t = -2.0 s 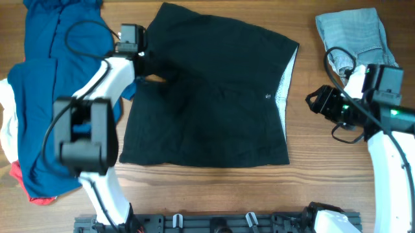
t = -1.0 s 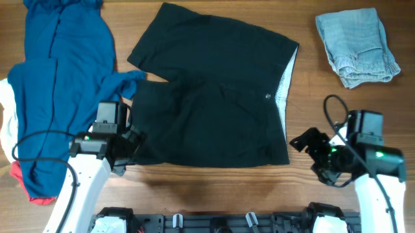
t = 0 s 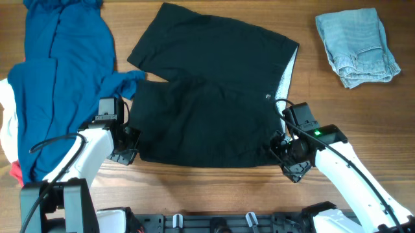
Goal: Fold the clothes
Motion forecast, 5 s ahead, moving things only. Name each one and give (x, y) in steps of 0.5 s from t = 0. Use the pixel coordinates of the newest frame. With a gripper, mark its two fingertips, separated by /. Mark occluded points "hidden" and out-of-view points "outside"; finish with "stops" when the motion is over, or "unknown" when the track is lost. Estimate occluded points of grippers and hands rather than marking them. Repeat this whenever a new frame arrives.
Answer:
black shorts: (213, 95) (213, 95) (215, 96) (222, 100) (223, 92) (227, 85) (237, 81) (244, 79) stops
robot's left gripper: (137, 151)/(137, 151) (137, 151)/(137, 151) (138, 148)/(138, 147) (123, 110)/(124, 110) (123, 94)/(123, 93) (156, 42)/(157, 42) (176, 26)/(176, 26) (165, 24)/(188, 15) (174, 59)/(197, 55) (182, 67)/(187, 66) (180, 75)/(183, 75)
robot's right gripper: (265, 151)/(284, 173) (272, 149)/(287, 168) (285, 163)/(285, 163) (309, 147)/(309, 147) (308, 145)/(309, 146) (311, 118)/(311, 118) (315, 108)/(315, 108) (319, 83)/(337, 108) (316, 83)/(327, 90) (298, 75)/(299, 75) (288, 49)/(290, 50)

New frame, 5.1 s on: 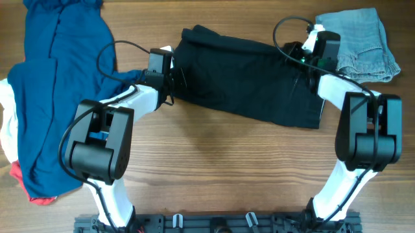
black shorts: (246, 78) (249, 77) (247, 76) (245, 74) (243, 72) (242, 79) (232, 95) (229, 98) stops
robot's left gripper: (180, 75)/(183, 75) (180, 75)/(183, 75) (180, 75)/(183, 75) (162, 67)/(166, 65) (114, 68)/(121, 65) (118, 83)/(123, 81) (118, 84)/(123, 82) (150, 90)/(150, 90) (171, 97)/(171, 97) (176, 103)/(176, 103) (178, 101)/(178, 101)
robot's right gripper: (284, 45)/(285, 46) (234, 52)/(235, 53) (252, 25)/(254, 25) (245, 45)/(255, 49) (199, 80)/(205, 79) (205, 102)/(205, 102) (196, 128)/(197, 128) (240, 68)/(257, 69) (257, 63)/(276, 66) (288, 79)/(310, 86) (302, 98)/(326, 106)

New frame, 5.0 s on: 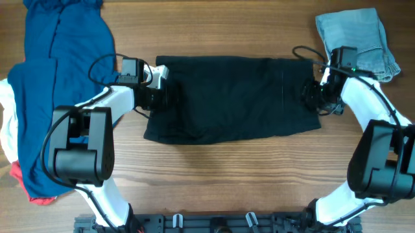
black shorts: (229, 98) (232, 99) (235, 99) (229, 102) (206, 103) (188, 104) (177, 104) stops
robot's left gripper: (178, 101)/(178, 101) (178, 101)/(178, 101) (178, 101)/(178, 101) (179, 101)/(179, 101) (178, 101)/(178, 101) (173, 101)/(185, 99) (129, 92)/(154, 83) (77, 78)/(100, 60) (87, 80)/(111, 62) (94, 82)/(121, 67) (92, 83)/(120, 68)
robot's right gripper: (302, 98)/(326, 106) (298, 97)/(314, 102) (303, 101)/(304, 101) (304, 100)/(304, 100) (226, 80)/(227, 80) (196, 79)/(197, 79) (195, 77)/(196, 78) (142, 100)/(162, 95) (190, 96)/(210, 90) (207, 113)/(207, 113) (228, 92)/(233, 92)

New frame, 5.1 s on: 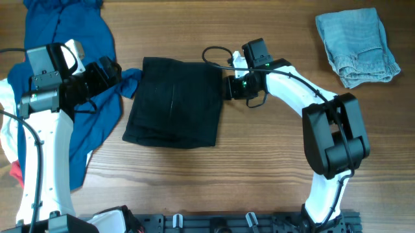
black shorts: (174, 104) (174, 104) (209, 96) (234, 91) (239, 91) (239, 91) (239, 90) (270, 64) (310, 32) (350, 0) (346, 5)
robot's left gripper: (92, 83)/(120, 68) (92, 83)/(120, 68) (93, 84)/(120, 68) (93, 84)/(120, 68) (92, 82)/(119, 67) (77, 91)/(104, 72) (65, 101)/(89, 77) (65, 101)/(89, 77) (66, 101)/(90, 78) (68, 100)/(91, 77) (67, 97)/(90, 74)
robot's right gripper: (217, 95)/(230, 95) (207, 111)/(216, 111) (220, 91)/(231, 92) (261, 57)/(281, 59) (189, 88)/(215, 81) (193, 92)/(220, 85) (211, 89)/(212, 89) (244, 60)/(245, 60) (317, 11)/(318, 12) outside outside

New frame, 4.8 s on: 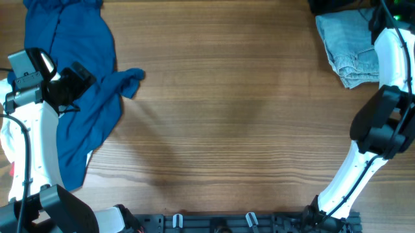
black shorts: (344, 0) (350, 12) (361, 43) (357, 42) (354, 41) (350, 41) (348, 38) (346, 36) stops
folded light blue jeans: (357, 47) (358, 49) (375, 75) (368, 71) (362, 67) (355, 63) (350, 59) (347, 56) (350, 54) stops
robot's right gripper: outside (380, 13)/(380, 14) (392, 50)/(394, 54) (382, 58)/(400, 82) (373, 105)/(373, 105) (346, 81)/(346, 81) (337, 69)/(341, 75) (352, 80)/(357, 87) (357, 77)/(361, 84) (362, 70)/(370, 82) (358, 68)/(367, 93)

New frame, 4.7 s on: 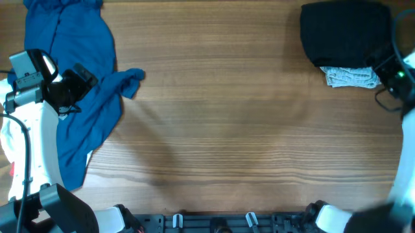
robot's left gripper: (72, 100)/(94, 77) (72, 100)/(94, 77) (72, 100)/(94, 77) (72, 100)/(94, 77) (72, 100)/(94, 77) (72, 100)/(94, 77) (60, 73)/(90, 54) (89, 113)/(121, 106) (108, 118)/(140, 119) (116, 123)/(146, 125) (116, 123)/(146, 125)
robot's right gripper: (367, 47)/(386, 70) (352, 82)/(364, 105) (303, 101)/(344, 87) (287, 123)/(323, 112) stops

